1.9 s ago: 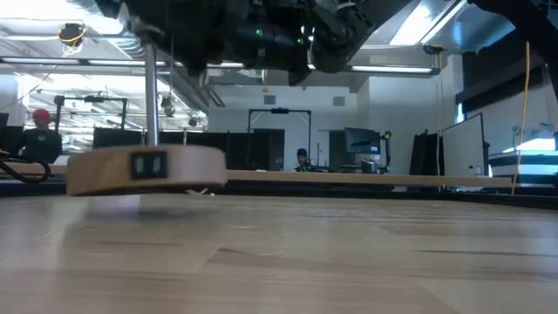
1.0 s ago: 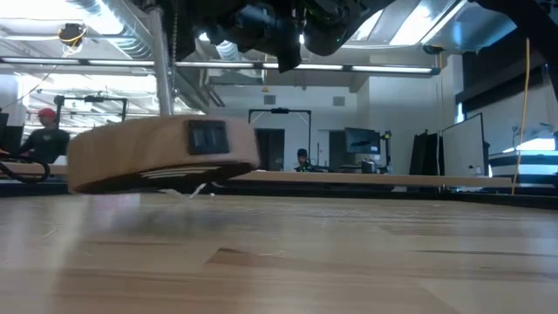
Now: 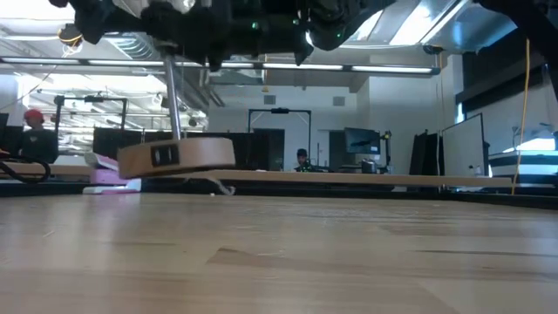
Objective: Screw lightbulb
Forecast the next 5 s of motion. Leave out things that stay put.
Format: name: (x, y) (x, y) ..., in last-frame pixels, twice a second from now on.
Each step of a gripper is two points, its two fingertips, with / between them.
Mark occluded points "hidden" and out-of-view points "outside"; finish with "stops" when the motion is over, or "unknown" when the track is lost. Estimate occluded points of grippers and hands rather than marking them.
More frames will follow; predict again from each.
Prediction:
lamp with round wooden base: (175, 107) (185, 116) (188, 117) (186, 113) (176, 101) (183, 94) (190, 88) (195, 85) (199, 88) (203, 92) (207, 96)
white lightbulb: (158, 1) (166, 5) (170, 7) (172, 6) (172, 1) hidden hidden hidden hidden hidden (196, 3)
robot's left gripper: (147, 24)/outside (158, 10)/outside (169, 22)/(184, 9) (183, 20)/(189, 14) outside outside outside outside outside (186, 10)/outside (200, 4)/outside
robot's right gripper: (148, 25)/(152, 37) (164, 56)/(173, 61) (163, 53)/(173, 58) (164, 54)/(173, 60) (154, 10)/(156, 22) outside outside outside/(171, 11) (186, 39)/(195, 44) stops

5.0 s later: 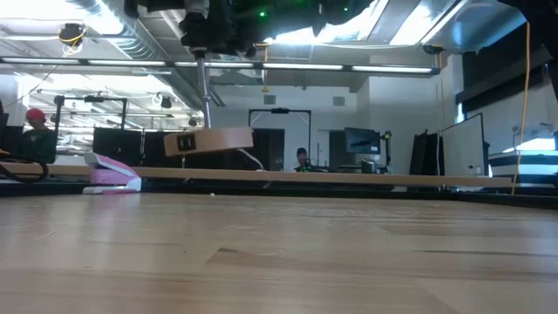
lamp with round wooden base: (207, 96) (211, 81) (217, 80) (221, 73) (216, 81) (211, 89) (209, 92) (202, 82) (205, 66) (219, 57) (234, 65)
robot's left gripper: (200, 4)/outside outside outside outside outside (199, 2)/outside outside outside outside outside outside
robot's right gripper: (184, 39)/(193, 44) outside outside outside (195, 32)/(204, 37) (186, 37)/(197, 41) (186, 37)/(196, 42) (174, 11)/(182, 19) outside outside (205, 6)/(213, 11)

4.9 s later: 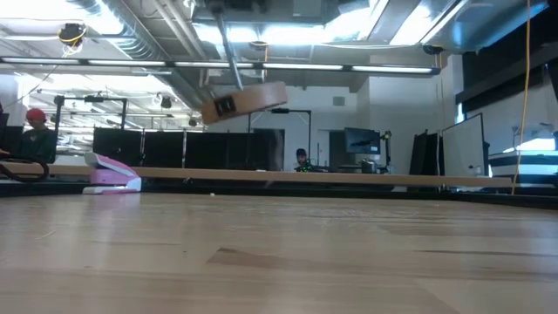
lamp with round wooden base: (237, 65) (223, 65) (210, 65) (196, 65) (225, 55) (252, 57) (294, 113) (274, 128) (258, 140) stops
white lightbulb: hidden hidden hidden hidden hidden hidden (226, 6) (246, 8) (263, 9) stops
robot's left gripper: outside outside outside outside outside outside (196, 9)/outside (199, 41)/(191, 14) (208, 58)/(203, 36) (214, 73)/(215, 54) (254, 84)/(260, 68)
robot's right gripper: outside (199, 12)/(209, 15) (197, 16)/(206, 19) outside outside outside (250, 52)/(251, 57) (227, 69)/(233, 77) (235, 58)/(244, 77) (314, 48)/(312, 67) (329, 34)/(322, 56)

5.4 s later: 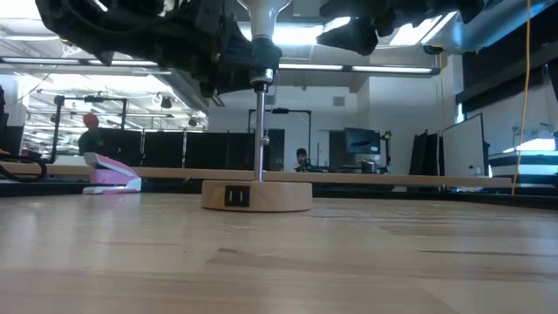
lamp with round wooden base: (258, 140) (259, 139) (260, 138) (259, 137) (262, 137) (244, 115) (222, 91) (215, 82) (231, 95) (233, 94) (235, 92)
white lightbulb: (264, 9) (266, 8) (263, 7) (262, 6) (259, 6) hidden hidden hidden hidden (256, 1) (256, 1)
robot's left gripper: (270, 82)/(278, 66) (270, 83)/(274, 76) (269, 84)/(274, 76) (269, 83)/(274, 75) (269, 83)/(274, 75) (269, 56)/(271, 45) outside outside (256, 33)/(263, 25) (251, 41)/(260, 35) (253, 38)/(261, 32)
robot's right gripper: (319, 15)/(316, 42) (297, 10)/(298, 38) (244, 23)/(261, 47) (250, 38)/(279, 56) (248, 31)/(261, 39) (243, 0)/(249, 13) outside outside outside/(296, 13) outside/(272, 4) outside/(254, 5)

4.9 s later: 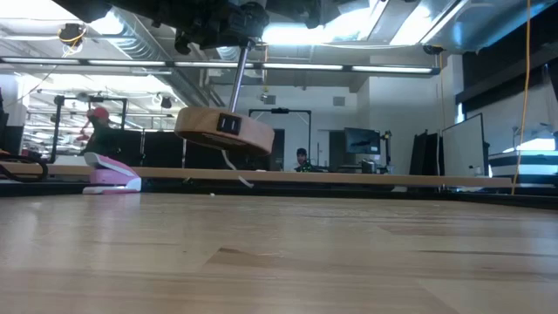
lamp with round wooden base: (233, 93) (246, 85) (234, 57) (246, 62) (250, 75) (244, 82) (246, 81) (240, 62) (228, 41) (234, 54) (239, 68)
robot's left gripper: (253, 38)/(261, 33) (260, 22)/(266, 13) outside outside (260, 21)/(267, 15) (254, 31)/(262, 26) (254, 33)/(262, 28) (269, 7)/outside outside outside (268, 10)/(274, 2)
robot's right gripper: outside/(255, 5) outside outside outside outside outside/(266, 6) outside outside outside outside outside/(311, 1)

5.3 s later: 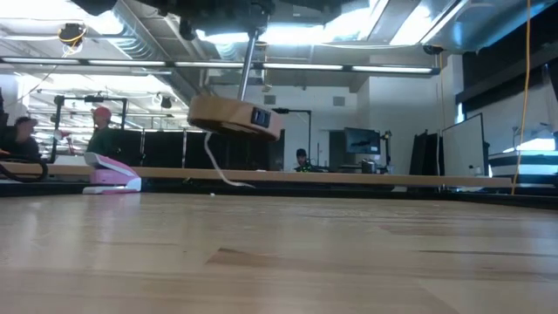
lamp with round wooden base: (242, 76) (246, 65) (249, 54) (220, 28) (255, 31) (271, 74) (269, 112) (267, 135) (266, 135) (264, 133) (263, 131)
white lightbulb: hidden hidden hidden hidden hidden hidden hidden (278, 5) (273, 5) (268, 4) (263, 4)
robot's left gripper: (257, 25)/(265, 21) (256, 27)/(264, 23) (261, 16)/(268, 11) outside outside outside (264, 62)/(264, 54) (264, 63)/(263, 55) (263, 73)/(263, 57) (284, 80)/(285, 65) (289, 81)/(291, 71)
robot's right gripper: outside/(284, 1) outside/(268, 2) outside outside outside outside outside/(265, 20) outside/(266, 24) outside/(266, 24) outside/(267, 25) (274, 4)/(272, 36)

